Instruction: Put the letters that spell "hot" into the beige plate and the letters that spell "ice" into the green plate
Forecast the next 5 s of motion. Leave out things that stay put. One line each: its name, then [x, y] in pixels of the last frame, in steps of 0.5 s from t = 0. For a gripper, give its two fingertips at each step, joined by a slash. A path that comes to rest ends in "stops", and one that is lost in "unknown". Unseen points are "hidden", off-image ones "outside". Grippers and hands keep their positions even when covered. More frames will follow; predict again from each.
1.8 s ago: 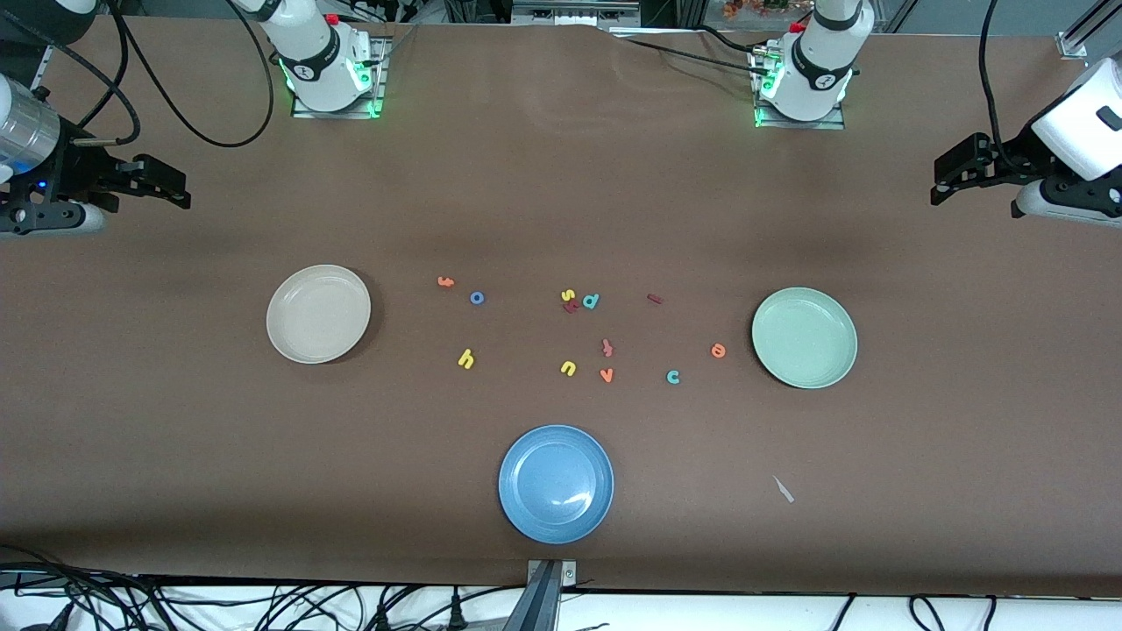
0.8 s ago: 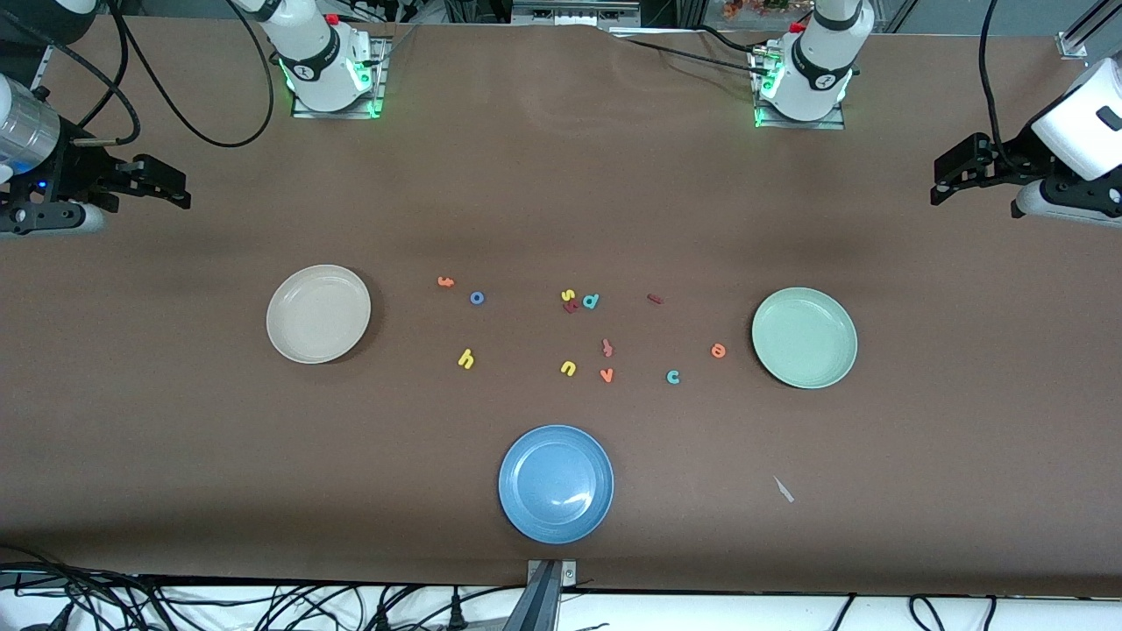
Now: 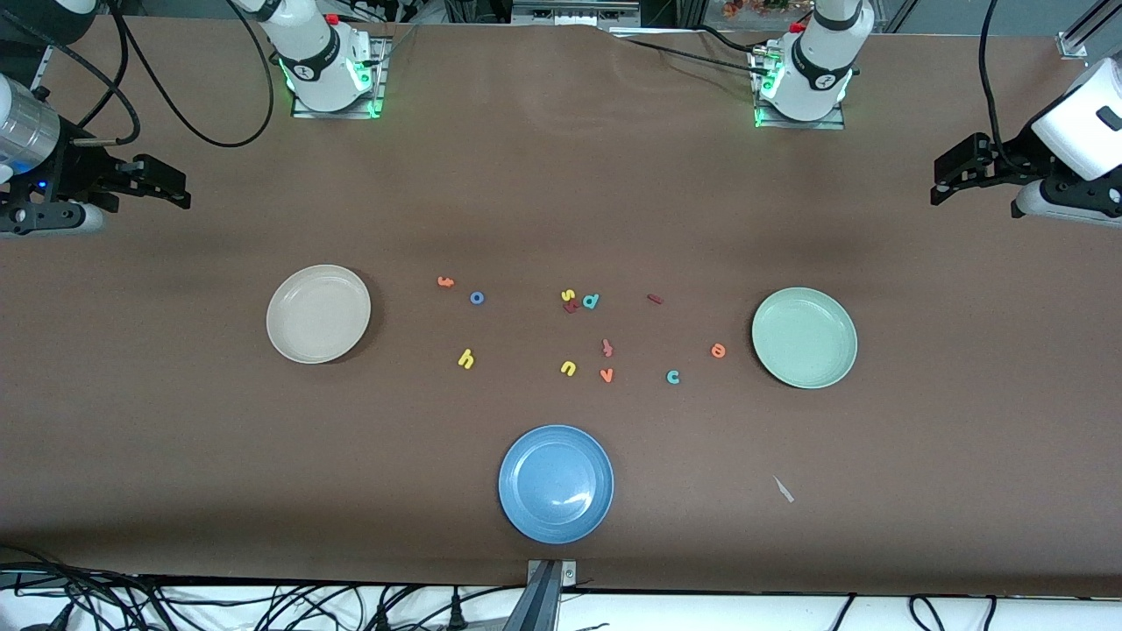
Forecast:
robot's left gripper: [933, 201]/[1006, 213] [933, 201]/[1005, 213] [927, 201]/[1000, 214] [924, 202]/[997, 215] [923, 203]/[995, 217] [923, 203]/[995, 217] [827, 208]/[889, 230] [695, 227]/[740, 261] [678, 233]/[708, 276] [652, 237]/[670, 279] [639, 251]/[644, 286]
robot's right gripper: [120, 206]/[186, 203] [120, 206]/[186, 203] [131, 213]/[195, 210] [230, 254]/[289, 253] [338, 297]/[388, 306] [403, 325]/[445, 344] [436, 343]/[475, 364] [446, 352]/[484, 373] [455, 356]/[480, 370] [464, 360]/[474, 366] [425, 344]/[437, 349]

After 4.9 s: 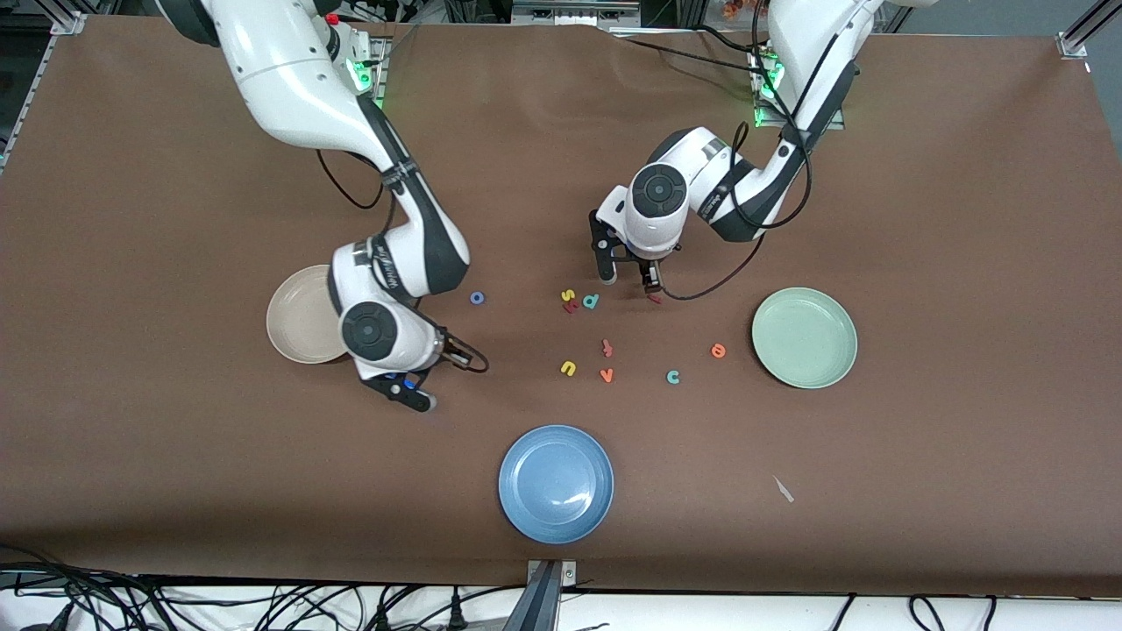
dark red letter i: [654, 298] hidden hidden hidden hidden hidden hidden hidden [799, 344] stops
robot's left gripper: [639, 246]/[646, 282] [644, 276]/[640, 308] [649, 289]/[644, 311] [655, 299]/[653, 307] [679, 303]/[678, 306] [770, 331]/[770, 334] [802, 326]/[804, 345] [754, 302]/[767, 348] [718, 299]/[744, 340] [701, 311]/[730, 345] [702, 323]/[726, 353]
robot's right gripper: [439, 347]/[450, 352] [365, 332]/[378, 336] [318, 321]/[331, 322] [333, 317]/[370, 315] [400, 297]/[446, 286] [418, 297]/[458, 274] [437, 306]/[473, 279] [447, 314]/[480, 285] [454, 313]/[485, 282] [460, 311]/[489, 283] [465, 308]/[487, 287]

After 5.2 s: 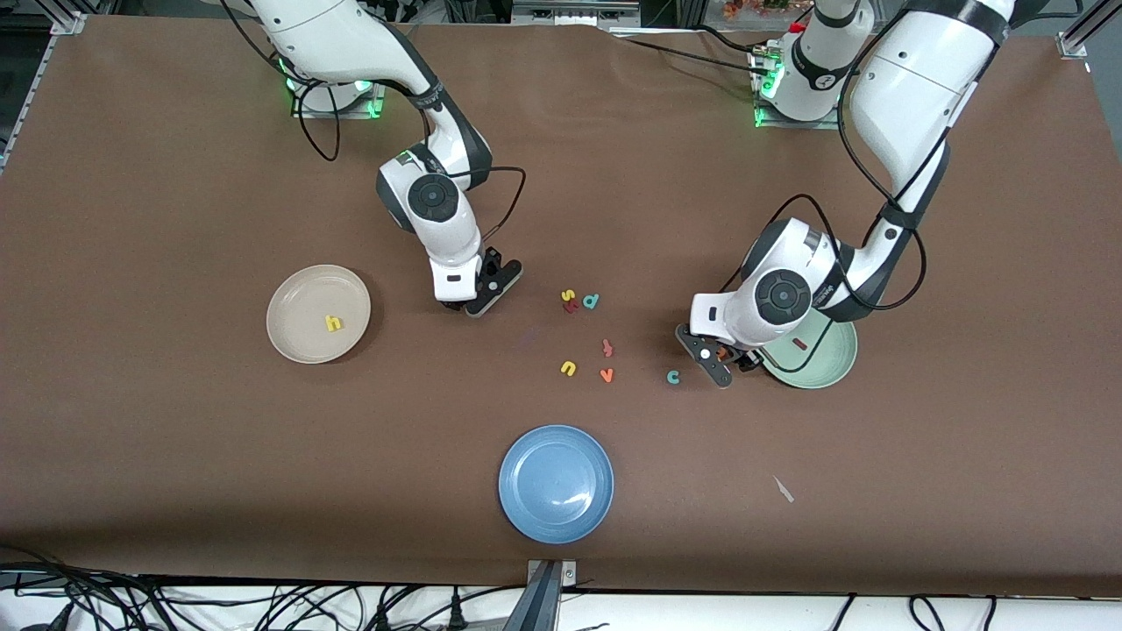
robot's left gripper: [703, 327]/[727, 357] [705, 333]/[728, 362] [708, 338]/[723, 357] [716, 343]/[724, 353] [769, 326]/[778, 336] [780, 313]/[797, 335] [732, 312]/[765, 349] [672, 314]/[699, 354] [665, 324]/[675, 367] [667, 344]/[671, 384] [671, 354]/[675, 392]
robot's right gripper: [468, 306]/[486, 290] [473, 303]/[483, 293] [463, 300]/[474, 291] [365, 314]/[379, 308] [311, 319]/[326, 316] [300, 312]/[335, 307] [367, 298]/[410, 280] [395, 287]/[434, 261] [409, 285]/[440, 253] [416, 293]/[441, 258] [429, 296]/[451, 262]

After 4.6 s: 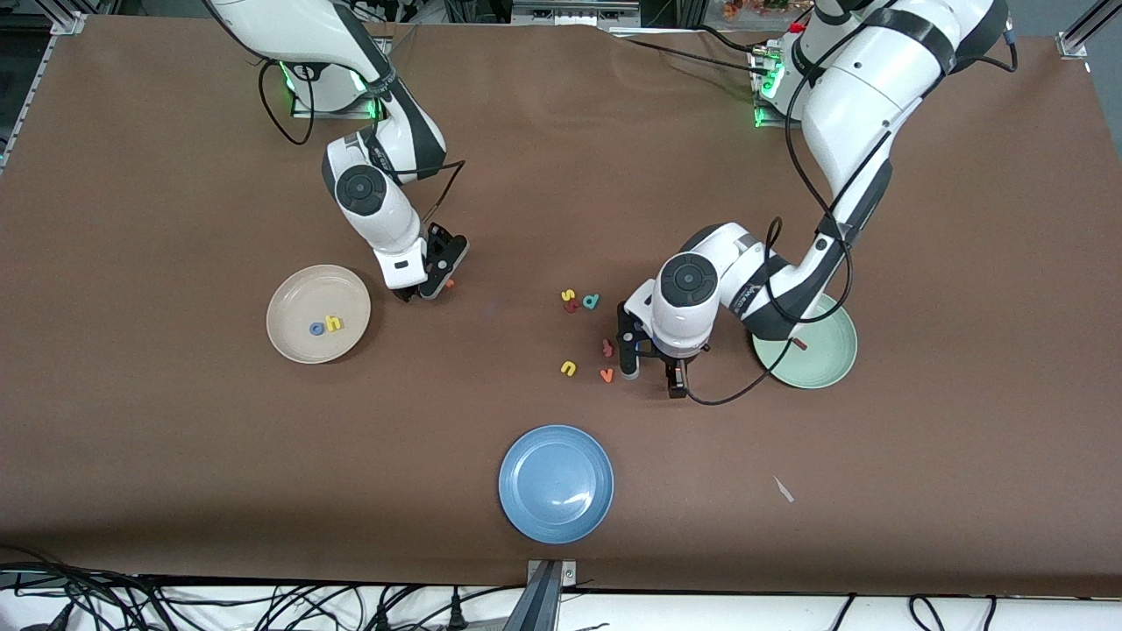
orange letter t: [445, 280] hidden hidden hidden hidden hidden hidden [352, 296] stops
robot's left gripper: [668, 346]/[672, 386] [671, 355]/[675, 393] [670, 361]/[673, 395] [669, 366]/[671, 388] [678, 375]/[679, 387] [746, 354]/[751, 367] [787, 308]/[792, 319] [786, 294]/[802, 331] [783, 266]/[813, 314] [778, 212]/[822, 258] [824, 232]/[880, 271]
robot's right gripper: [417, 294]/[442, 259] [430, 295]/[452, 262] [435, 292]/[451, 268] [443, 286]/[448, 278] [428, 295]/[433, 288] [335, 314]/[343, 308] [310, 317]/[331, 310] [291, 315]/[337, 312] [266, 314]/[316, 313] [232, 307]/[286, 304] [148, 261]/[212, 258]

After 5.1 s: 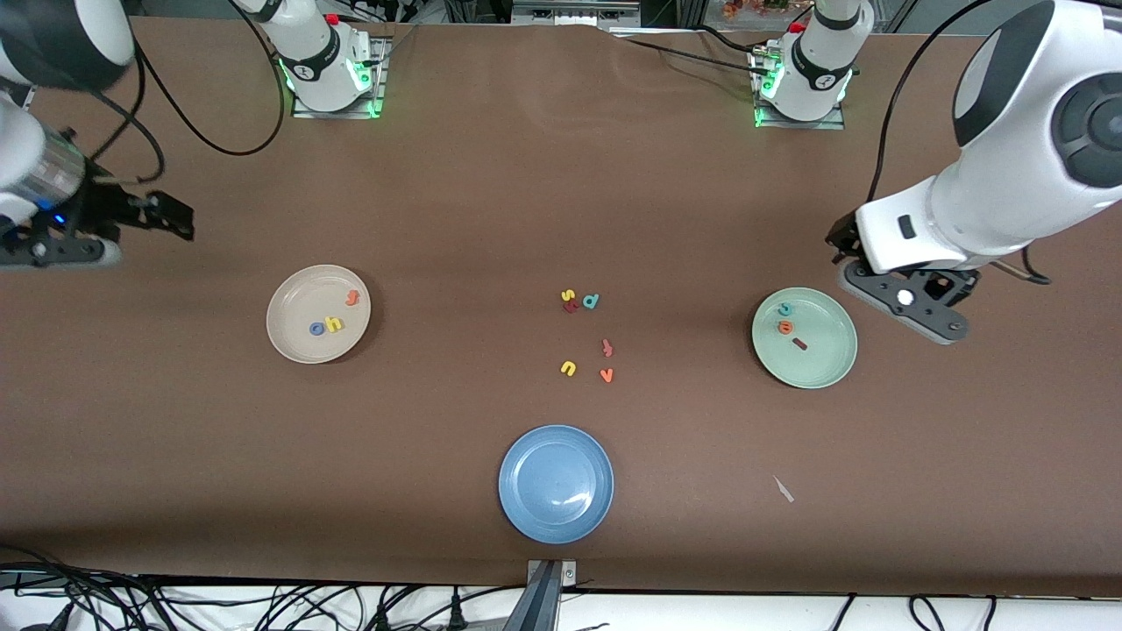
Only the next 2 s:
robot's left gripper: [838, 258]/[900, 294] [878, 244]/[945, 263] [882, 228]/[951, 240] [886, 229]/[955, 240] [885, 218]/[955, 229]
robot's right gripper: [120, 235]/[188, 234] [81, 178]/[154, 178] [104, 182]/[169, 181] [124, 196]/[188, 194] [125, 198]/[190, 196]

